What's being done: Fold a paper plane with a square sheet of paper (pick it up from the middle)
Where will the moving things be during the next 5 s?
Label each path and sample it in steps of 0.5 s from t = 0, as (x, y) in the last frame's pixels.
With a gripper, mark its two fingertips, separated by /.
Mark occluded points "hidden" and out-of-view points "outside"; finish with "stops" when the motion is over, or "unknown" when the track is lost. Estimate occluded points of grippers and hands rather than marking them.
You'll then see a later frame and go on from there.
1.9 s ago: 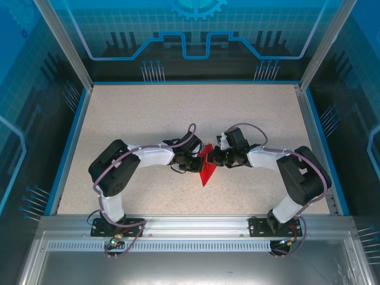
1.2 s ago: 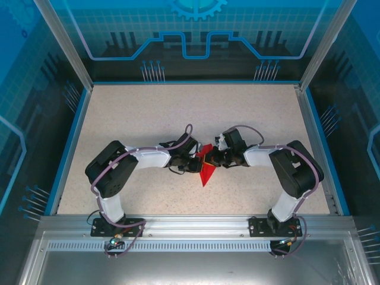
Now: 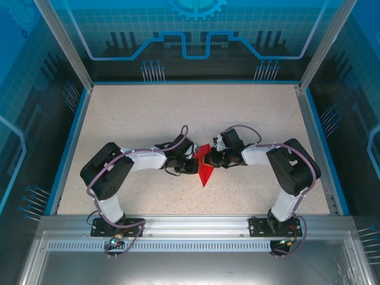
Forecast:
robot's left gripper: (197, 171)/(197, 171) (197, 170)/(197, 170) (197, 171)/(197, 171) (197, 170)/(197, 170) (197, 170)/(197, 170) (195, 167)/(195, 167) (188, 157)/(192, 156) (190, 158)/(195, 156) (192, 158)/(196, 157) stops
robot's right gripper: (204, 162)/(204, 162) (202, 162)/(202, 162) (200, 162)/(200, 162) (200, 164)/(200, 164) (199, 164)/(199, 164) (199, 163)/(199, 164) (198, 163)/(199, 164) (196, 162)/(199, 163) (198, 162)/(199, 163) stops

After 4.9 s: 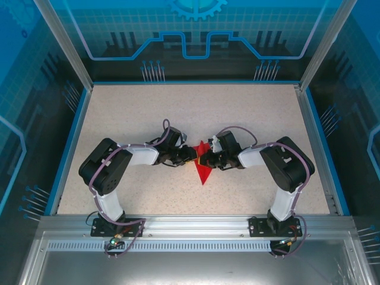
robot's right gripper: (199, 163)/(199, 163) (199, 163)/(199, 163) (199, 163)/(199, 163) (201, 163)/(201, 163) (205, 167)/(205, 167) (205, 171)/(205, 171) (204, 171)/(204, 171) (203, 169)/(203, 169) (202, 169)/(202, 169) (199, 169)/(199, 169) (198, 169)/(198, 169)

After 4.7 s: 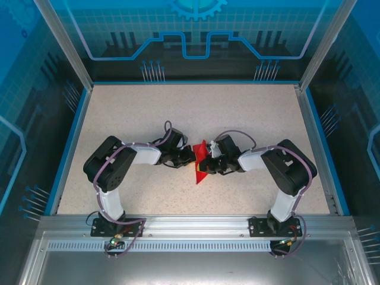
robot's left gripper: (195, 161)/(195, 161) (188, 161)/(193, 158) (190, 179)/(197, 178) (192, 179)/(197, 178) (193, 179)/(195, 179) (195, 177)/(198, 177) (198, 175)/(200, 175) (196, 175)/(200, 174) (198, 176)/(199, 176) stops
robot's right gripper: (198, 169)/(198, 169) (198, 169)/(198, 169) (197, 169)/(197, 169) (197, 169)/(197, 169) (197, 169)/(197, 169) (198, 169)/(198, 169) (198, 169)/(198, 169) (198, 169)/(198, 169) (199, 169)/(199, 169) (199, 166)/(199, 166) (197, 156)/(197, 156)

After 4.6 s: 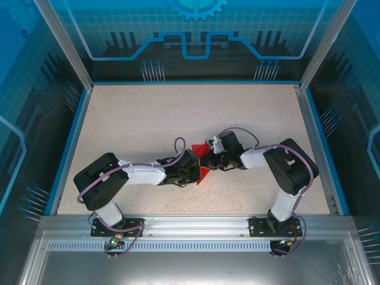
robot's left gripper: (198, 177)/(198, 177) (196, 177)/(196, 177) (193, 176)/(193, 176) (189, 177)/(193, 177) (191, 176)/(193, 176) (192, 176)/(192, 176) (192, 175)/(192, 175) (193, 174)/(193, 174) (192, 174)/(192, 174) (187, 174)/(192, 173) (187, 174)/(193, 173)
robot's right gripper: (199, 164)/(199, 165) (198, 156)/(198, 156) (199, 155)/(199, 155) (198, 155)/(198, 155) (198, 155)/(198, 155) (198, 155)/(198, 155) (198, 152)/(199, 152) (197, 159)/(198, 160) (194, 162)/(195, 162) stops

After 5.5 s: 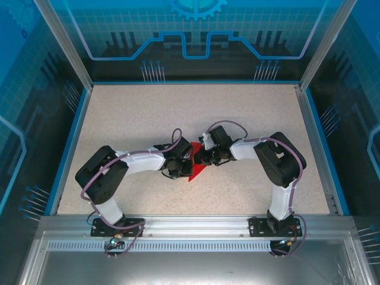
robot's left gripper: (188, 175)/(189, 174) (187, 173)/(190, 172) (188, 172)/(194, 171) (191, 173)/(192, 172) (192, 172)/(192, 172) (192, 171)/(192, 171) (191, 169)/(191, 169) (189, 168)/(190, 168) (188, 167)/(189, 167) stops
robot's right gripper: (194, 162)/(194, 162) (194, 162)/(194, 162) (193, 162)/(194, 162) (193, 162)/(194, 162) (195, 158)/(198, 159) (198, 157)/(203, 157) (199, 157)/(203, 157) (199, 156)/(202, 156) stops

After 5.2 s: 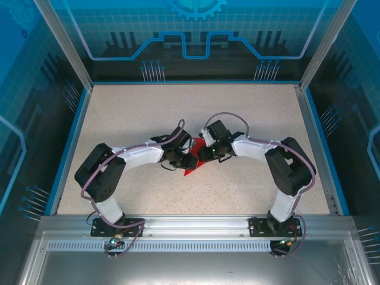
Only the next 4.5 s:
robot's right gripper: (200, 157)/(203, 156) (201, 158)/(205, 158) (200, 158)/(204, 157) (201, 159)/(204, 158) (202, 160)/(205, 160) (202, 160)/(206, 160) (197, 155)/(201, 155) (192, 150)/(195, 151) stops

